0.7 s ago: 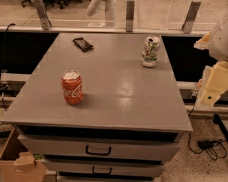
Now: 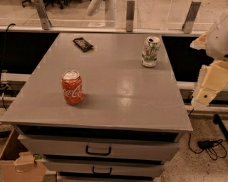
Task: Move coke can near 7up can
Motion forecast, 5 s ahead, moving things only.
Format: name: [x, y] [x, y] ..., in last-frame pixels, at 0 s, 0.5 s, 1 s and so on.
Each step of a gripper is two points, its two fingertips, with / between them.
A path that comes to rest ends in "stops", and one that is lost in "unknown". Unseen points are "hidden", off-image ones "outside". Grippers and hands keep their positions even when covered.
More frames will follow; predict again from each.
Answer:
red coke can: [73, 87] [73, 87] [73, 87] [73, 87] [73, 87] [73, 87] [73, 87] [72, 87] [81, 82] [102, 72] [119, 65]
robot gripper: [196, 107]/[191, 45] [168, 104]/[166, 48] [140, 102]/[140, 50] [113, 99]/[116, 53] [97, 99]/[103, 58] [87, 102]/[93, 65] [74, 103]/[81, 69] [64, 99]/[70, 74] [71, 88]/[77, 70] [92, 76]/[98, 60] [109, 69]/[115, 53]

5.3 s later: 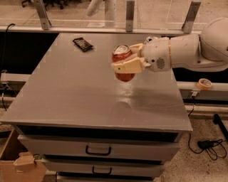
red coke can: [124, 63] [142, 53] [154, 50] [163, 51] [172, 53] [175, 58] [169, 63] [166, 62] [164, 62] stops
robot gripper: [113, 66]/[120, 51] [132, 57]/[141, 41] [145, 54]/[154, 39] [155, 54]/[163, 41] [164, 56]/[172, 44] [167, 60]/[175, 48] [161, 64]/[170, 54] [159, 64]/[167, 53] [156, 63]/[165, 53] [156, 69]/[165, 50] [164, 63]/[175, 32]

